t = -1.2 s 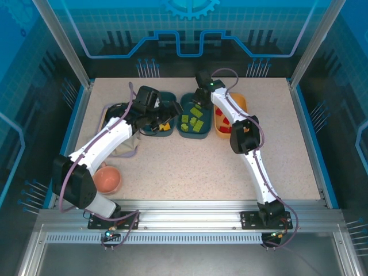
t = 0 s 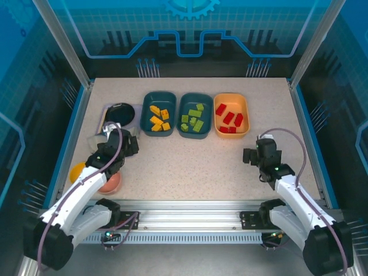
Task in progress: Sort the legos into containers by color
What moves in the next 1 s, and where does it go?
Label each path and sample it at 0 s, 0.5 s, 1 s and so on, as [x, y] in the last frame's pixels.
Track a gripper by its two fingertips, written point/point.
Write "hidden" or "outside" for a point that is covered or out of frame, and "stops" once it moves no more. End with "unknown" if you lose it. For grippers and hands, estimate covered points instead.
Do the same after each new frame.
robot's left gripper: [108, 145]/[130, 140] [109, 141]/[129, 136] [115, 134]/[134, 131]
robot's right gripper: [249, 151]/[271, 152] [243, 135]/[263, 135] [239, 130]/[259, 128]

